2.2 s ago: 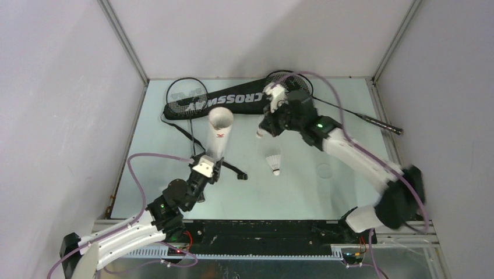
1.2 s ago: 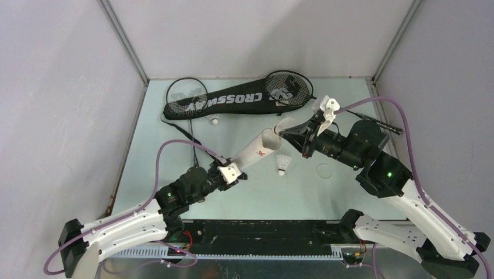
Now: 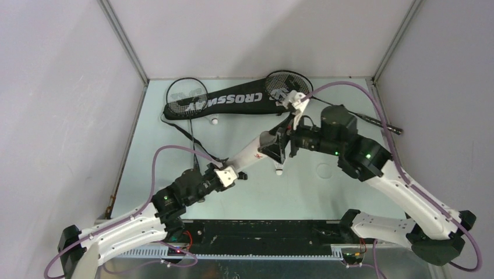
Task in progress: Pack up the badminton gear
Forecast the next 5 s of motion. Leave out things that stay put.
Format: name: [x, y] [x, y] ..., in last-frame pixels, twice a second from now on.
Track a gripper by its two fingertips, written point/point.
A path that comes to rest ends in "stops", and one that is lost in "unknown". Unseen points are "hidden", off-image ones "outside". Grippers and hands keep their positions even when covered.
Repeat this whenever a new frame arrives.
white shuttlecock tube: [249, 156] [234, 145] [214, 137] [218, 138] [235, 144] [251, 152] [249, 157] [248, 163] [249, 168] [249, 173] [280, 147]
white shuttlecock: [279, 164] [279, 164] [279, 164] [280, 160] [278, 138] [272, 128] [263, 135] [257, 142] [252, 147] [247, 151] hidden
robot's left gripper: [231, 161]/[238, 172] [222, 154]/[232, 163] [209, 149]/[221, 155] [210, 151]/[222, 157] [230, 159]/[239, 169] [238, 161]/[246, 172] [240, 165]/[247, 177] [241, 163]/[248, 175] [246, 163]/[252, 175] [256, 182]/[256, 197] [239, 144]/[255, 160]
robot's right gripper: [258, 148]/[269, 132] [283, 125]/[301, 112] [270, 154]/[280, 146] [274, 151]/[274, 151] [286, 121]/[286, 121] [275, 120]/[275, 120] [254, 137]/[256, 134] [265, 145]/[276, 117] [263, 170]/[272, 145] [243, 199]/[238, 171] [262, 160]/[269, 144]

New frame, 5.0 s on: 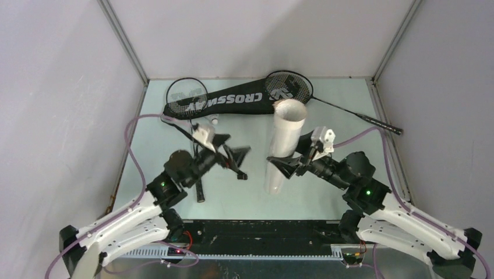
white shuttlecock tube: [283, 144] [303, 137] [307, 138] [310, 138] [296, 143] [280, 149] [272, 148] stops
white shuttlecock: [214, 119] hidden [217, 121] [221, 124] [228, 107] [236, 86] [255, 84] [259, 88] [266, 99] [267, 110] [262, 118]
robot's left gripper: [232, 136]/[250, 147] [208, 123]/[223, 115] [216, 120]/[223, 114] [222, 122]/[225, 120] [240, 145]/[243, 145] [231, 92]/[235, 94] [259, 97]/[262, 100] [261, 101]/[264, 105] [263, 104]/[267, 110] [258, 99]/[270, 116] [237, 99]/[256, 120]
robot's right gripper: [267, 155]/[276, 140] [287, 143]/[300, 133] [292, 143]/[305, 134] [294, 143]/[307, 134] [291, 149]/[303, 139] [271, 161]/[279, 148] [261, 159]/[267, 145] stops

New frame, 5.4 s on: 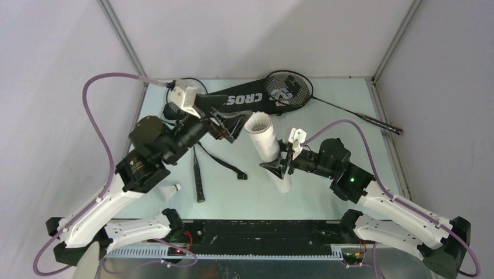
white shuttlecock tube: [269, 150] [271, 156] [270, 152] [268, 146] [264, 143] [257, 143] [235, 143] [229, 148] [229, 150] [247, 159] [261, 167]
white shuttlecock: [259, 124] [253, 134] [258, 125] [265, 112] [266, 106] [257, 109] [233, 115] [229, 125] [231, 130] [259, 147] [278, 163]
clear round tube lid: hidden hidden hidden hidden [324, 170] hidden [324, 170] [324, 170] [322, 168] [309, 154] [302, 156]
robot's left gripper: [230, 96]/[251, 111] [236, 109]/[255, 132] [194, 103]/[217, 123] [253, 150]/[265, 169] [262, 148]/[271, 170] [264, 151]/[270, 165] [237, 147]/[247, 158] [228, 152]/[239, 162] [227, 152]/[238, 161] [237, 158]/[246, 170] [250, 161]/[256, 176]
robot's right gripper: [260, 162]/[266, 146] [262, 171]/[266, 154] [268, 147]/[278, 135] [262, 145]/[270, 132] [249, 159]/[254, 143] [252, 166]/[261, 140] [303, 148]/[327, 148] [309, 166]/[325, 169] [315, 166]/[316, 166] [307, 155]/[307, 155] [299, 161]/[299, 161]

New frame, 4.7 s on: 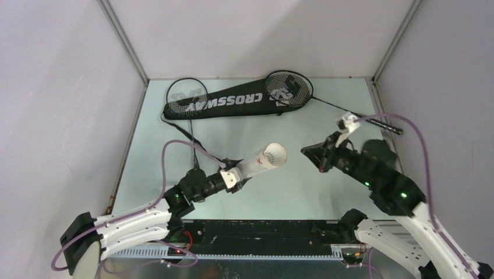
white shuttlecock tube: [255, 164] [263, 168] [266, 167] [266, 168] [264, 169] [262, 170] [261, 170] [260, 169] [260, 160] [255, 146] [255, 144]
white shuttlecock: [272, 156] [282, 163] [286, 162] [286, 163] hidden hidden hidden hidden hidden hidden hidden
clear round tube lid: [303, 147] [298, 159] [292, 162] [290, 163] [286, 165] [283, 167] [282, 164] [281, 161] [277, 148] [259, 118] [256, 108]
robot's left gripper: [245, 161]/[252, 175] [253, 162]/[257, 177] [253, 162]/[257, 177] [253, 163]/[258, 178] [256, 164]/[260, 179] [256, 165]/[260, 181] [256, 165]/[260, 181] [255, 167]/[259, 182] [256, 161]/[262, 176] [257, 149]/[265, 163] [262, 154]/[268, 167]
robot's right gripper: [301, 148]/[301, 148] [292, 165]/[292, 165] [287, 167]/[287, 167] [282, 169]/[282, 169] [278, 171]/[278, 171] [277, 173]/[280, 163] [280, 165]/[285, 155] [274, 162]/[280, 151] [282, 162]/[293, 136] [263, 166]/[274, 141] [242, 154]/[249, 140]

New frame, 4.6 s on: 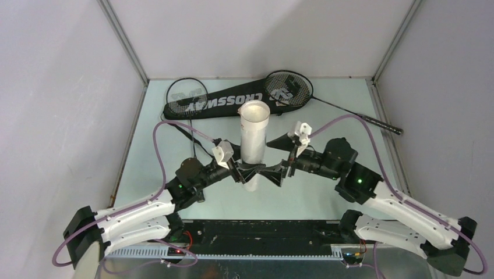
white shuttlecock tube: [253, 143] [255, 145] [301, 154] [315, 158] [316, 159] stops
clear round tube lid: [255, 111] [257, 107] [304, 102] [318, 107] [318, 115] [321, 116] [321, 116] [321, 116] hidden hidden hidden
robot's left gripper: [258, 150]/[265, 163] [261, 152]/[269, 169] [222, 127]/[243, 130] [201, 124]/[222, 121] [230, 81]/[248, 85] [221, 84]/[233, 73] [227, 94]/[234, 78] [228, 102]/[235, 86] [224, 104]/[235, 91] [201, 90]/[217, 78] [192, 108]/[209, 98]
robot's right gripper: [255, 169]/[265, 145] [243, 151]/[249, 140] [297, 139]/[308, 137] [307, 147]/[318, 149] [309, 146]/[324, 149] [309, 138]/[330, 141] [306, 133]/[326, 137] [263, 115]/[275, 126] [261, 96]/[267, 112] [260, 91]/[262, 105] [260, 96]/[260, 96]

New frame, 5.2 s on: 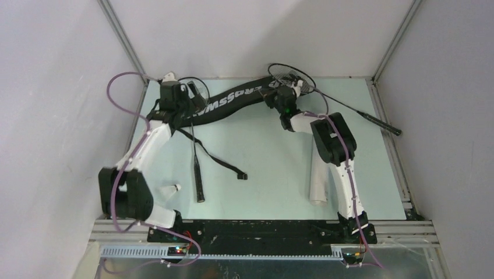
black Crossway racket bag: [241, 98] [252, 60] [261, 50] [260, 67] [259, 84] [252, 107] [245, 140] [248, 147] stops
robot's left gripper: [186, 111]/[204, 101] [189, 107]/[208, 104] [215, 106]/[236, 115] [232, 101]/[255, 112] [254, 96]/[254, 96] [234, 102]/[234, 102] [236, 131]/[236, 131] [240, 139]/[240, 139] stops
robot's right gripper: [260, 89]/[260, 89] [256, 55]/[256, 55] [262, 46]/[262, 46] [264, 62]/[264, 62] [265, 67]/[268, 67] [278, 106]/[297, 93] [295, 116]/[315, 106] [337, 99]/[356, 93] [347, 113]/[364, 113] [346, 119]/[362, 115] [353, 112]/[370, 109]

